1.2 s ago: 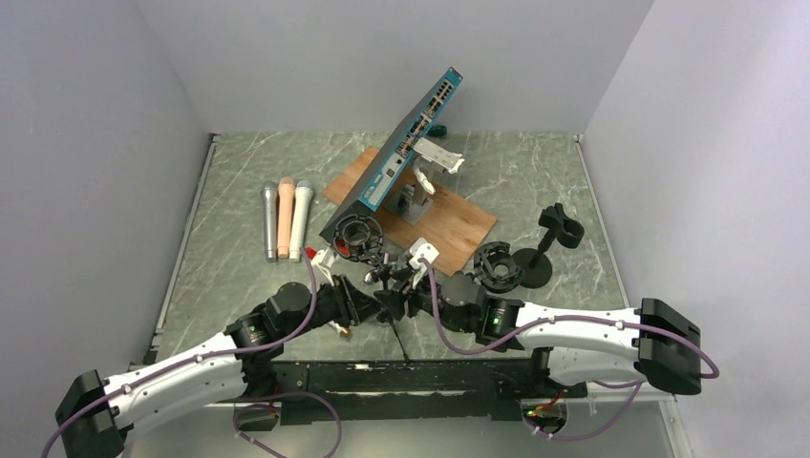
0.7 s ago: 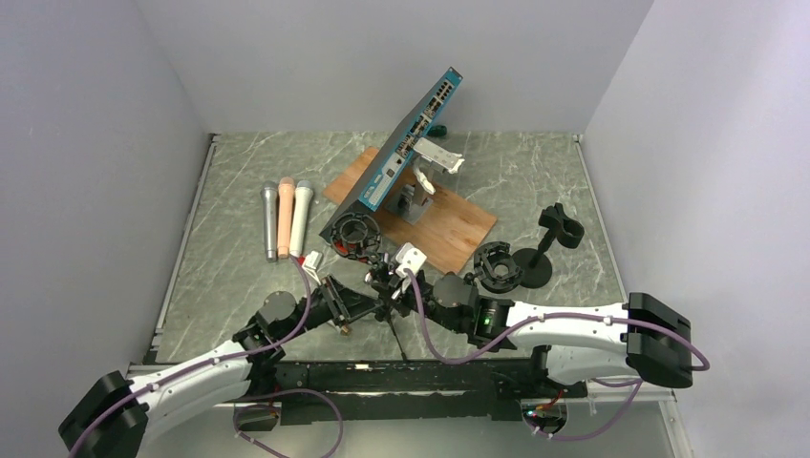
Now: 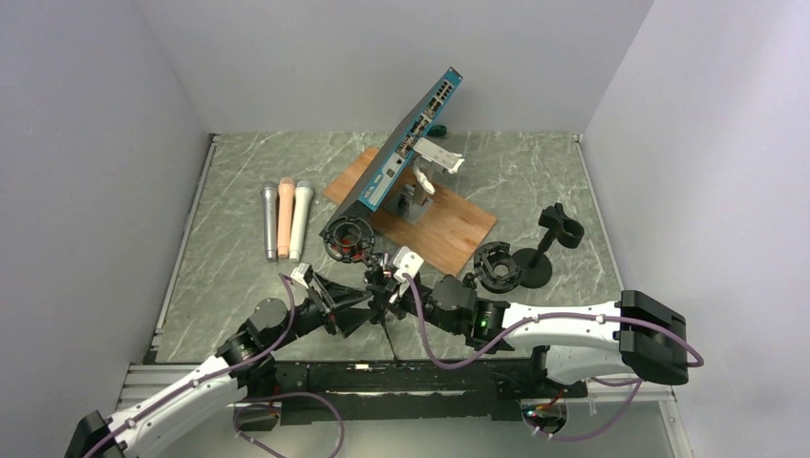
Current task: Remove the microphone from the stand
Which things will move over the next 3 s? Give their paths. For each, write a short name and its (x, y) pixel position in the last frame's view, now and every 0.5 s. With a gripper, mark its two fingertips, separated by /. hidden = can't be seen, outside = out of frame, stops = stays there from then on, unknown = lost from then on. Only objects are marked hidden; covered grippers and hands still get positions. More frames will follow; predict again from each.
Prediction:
robot's left gripper: (373, 311)/(371, 293) (346, 305)/(357, 291) (308, 270)/(327, 272) (305, 257)/(332, 252) (303, 258)/(333, 257) (247, 238)/(280, 241) (182, 242)/(214, 249)
robot's right gripper: (368, 284)/(369, 282) (363, 288)/(364, 286) (362, 289)/(363, 287) (362, 301)/(370, 278) (386, 309)/(403, 273) (424, 266)/(453, 239) (462, 240)/(491, 216)

